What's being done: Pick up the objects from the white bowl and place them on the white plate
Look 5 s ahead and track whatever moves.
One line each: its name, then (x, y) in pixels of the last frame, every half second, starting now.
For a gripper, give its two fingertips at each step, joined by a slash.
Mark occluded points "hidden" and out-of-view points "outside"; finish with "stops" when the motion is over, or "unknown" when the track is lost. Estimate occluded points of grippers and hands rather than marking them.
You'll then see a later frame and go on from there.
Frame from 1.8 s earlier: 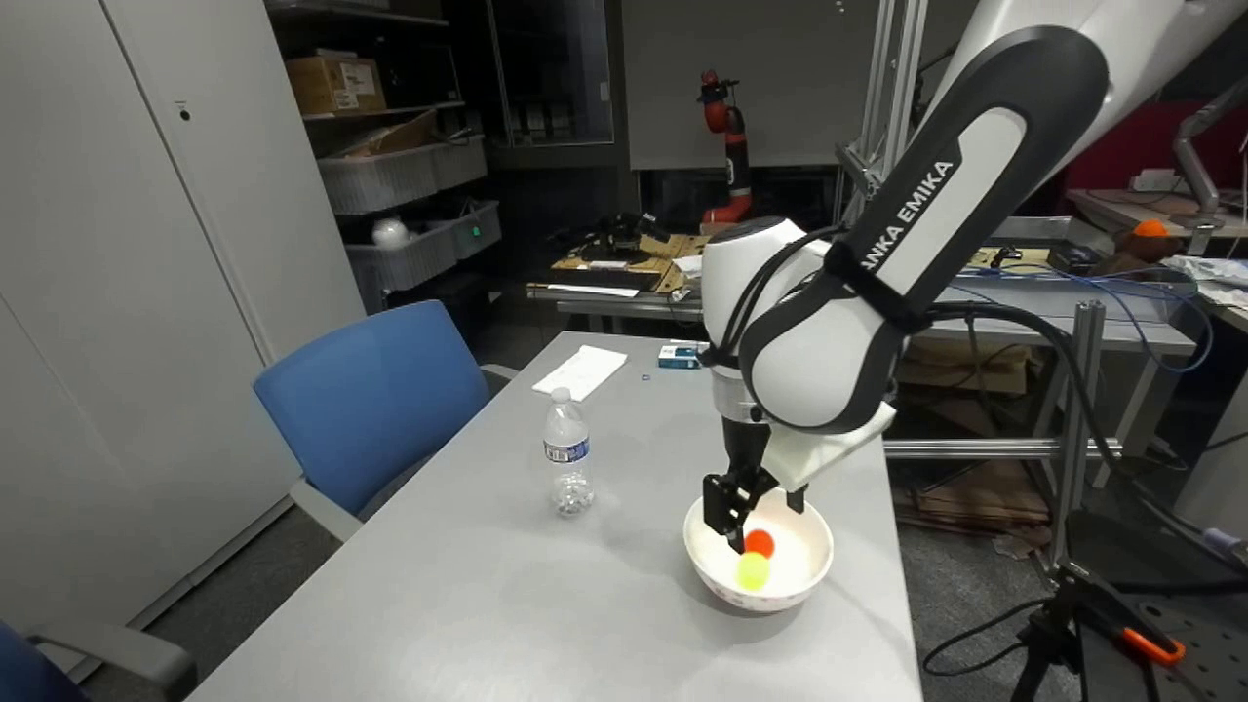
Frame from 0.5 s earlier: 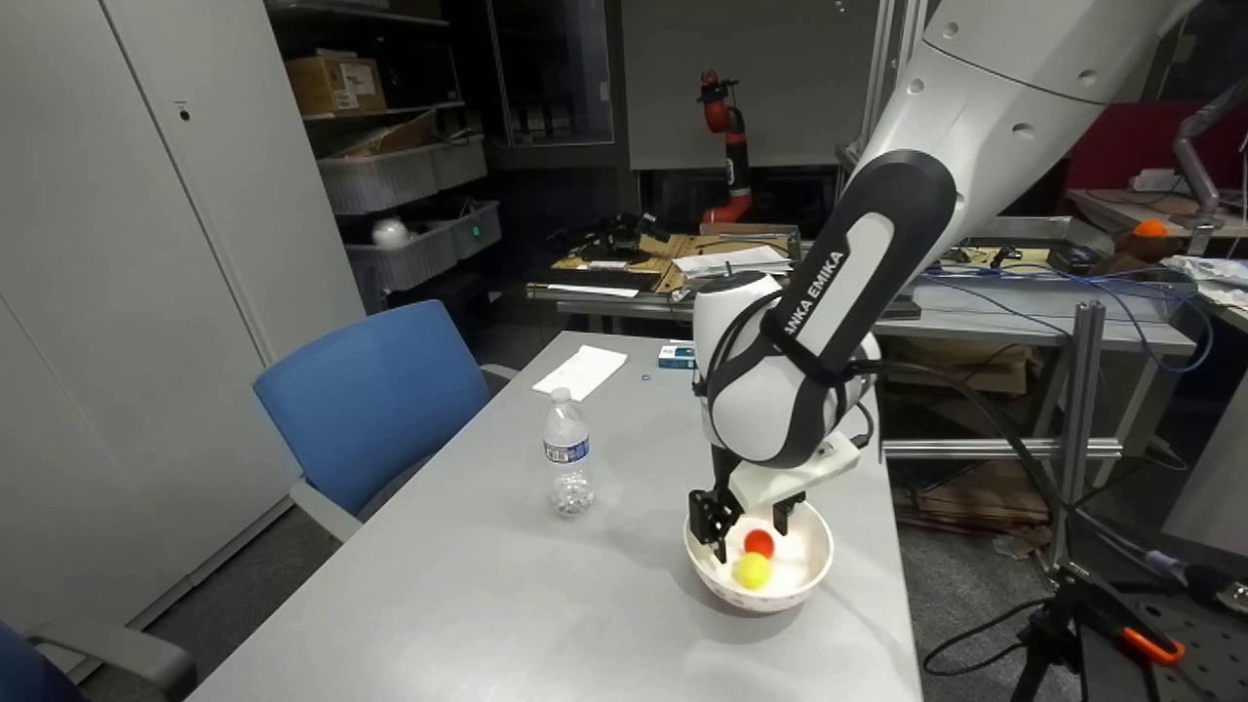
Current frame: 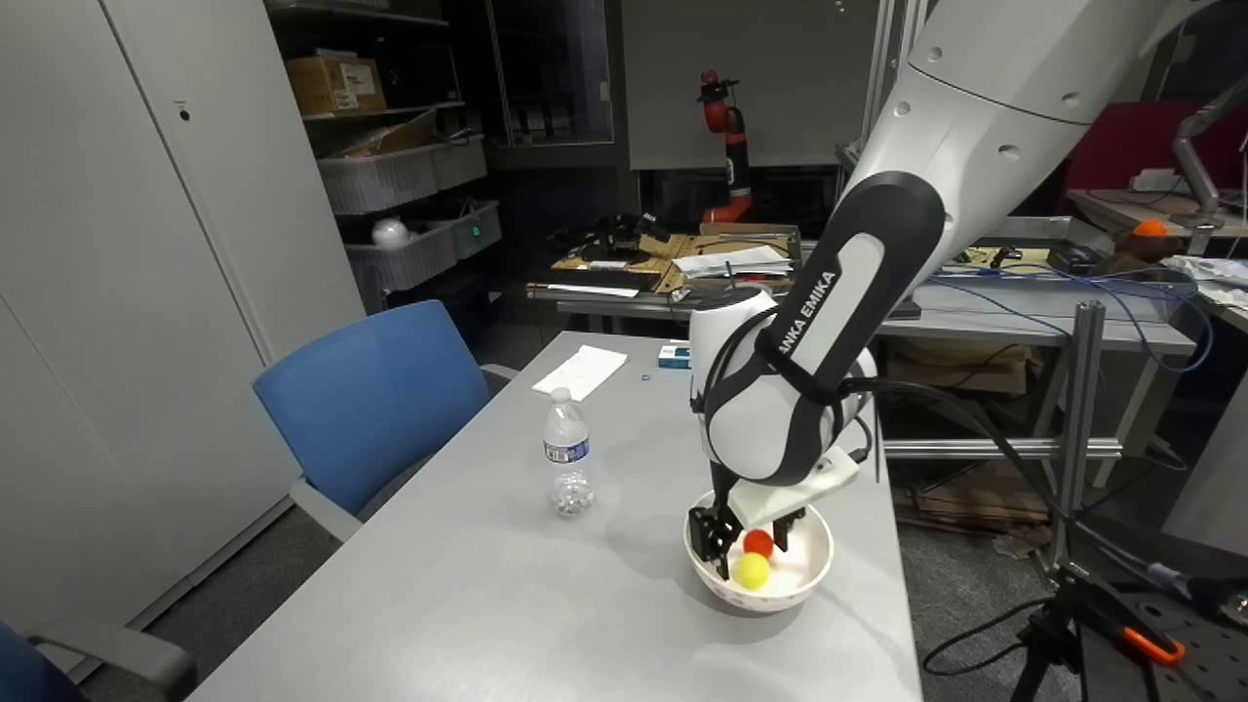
yellow ball: (753, 571) (749, 569) (740, 560) (709, 540) (683, 573) (684, 679) hidden hidden hidden hidden hidden
gripper: (780, 549)/(727, 575) (768, 569)/(737, 584) (761, 568)/(736, 580) (721, 530)/(696, 544) (683, 561)/(656, 581) (688, 684)/outside outside outside outside (751, 679)/outside (752, 559)/(707, 616)

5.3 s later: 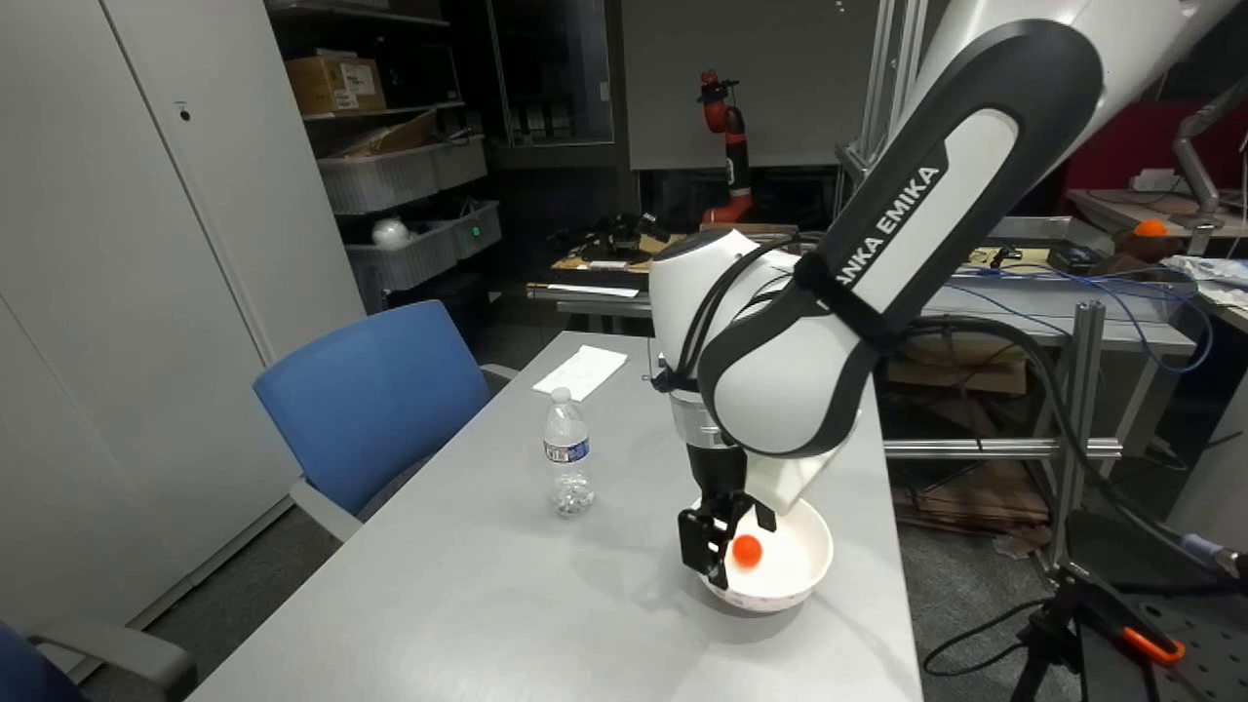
red-orange ball: (747, 550) (747, 550) (747, 550) (747, 550) (745, 547) (745, 546) (724, 524) (684, 513) (651, 601) hidden hidden
gripper: (766, 530)/(722, 583) (780, 510)/(737, 556) (779, 517)/(737, 560) (771, 523)/(732, 561) (753, 538)/(731, 560) (750, 540)/(731, 558) (733, 522)/(714, 540) (687, 502)/(665, 521) (652, 584)/(629, 611) outside outside

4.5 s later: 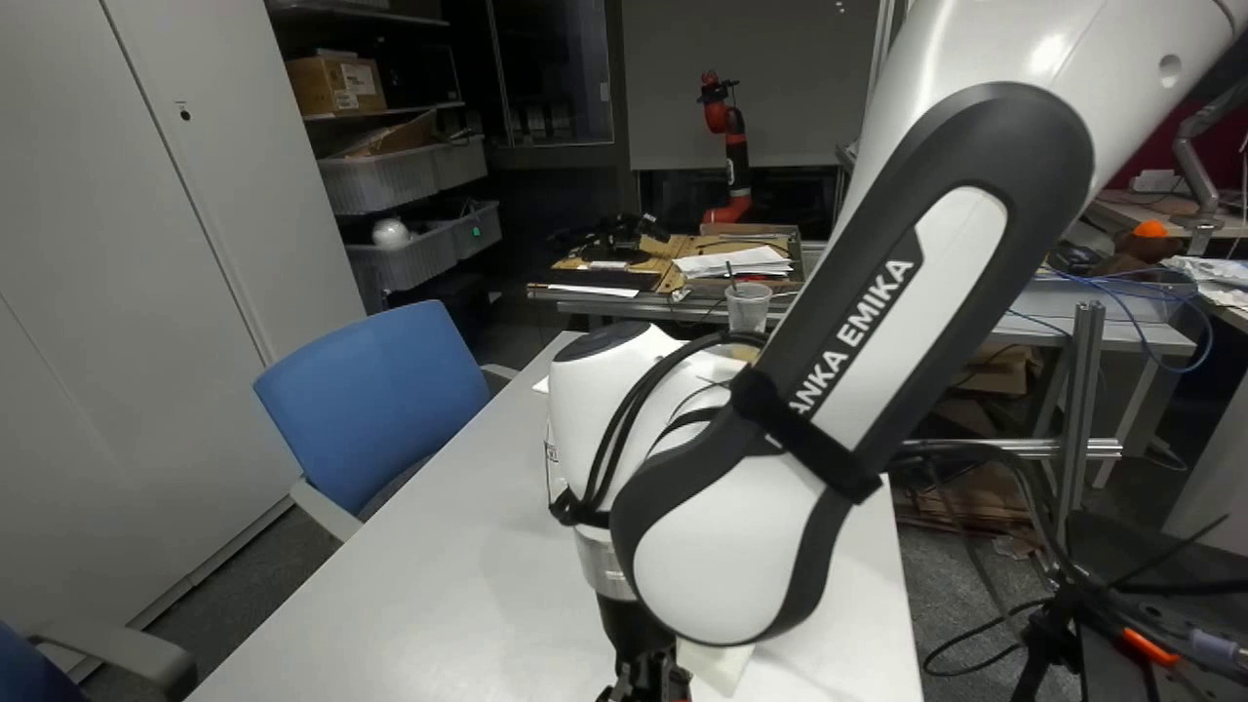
gripper: outside outside outside outside (717, 700)/outside (723, 641)/outside (754, 591)/(716, 687) (785, 573)/(756, 685) (794, 563)/(761, 675) stops

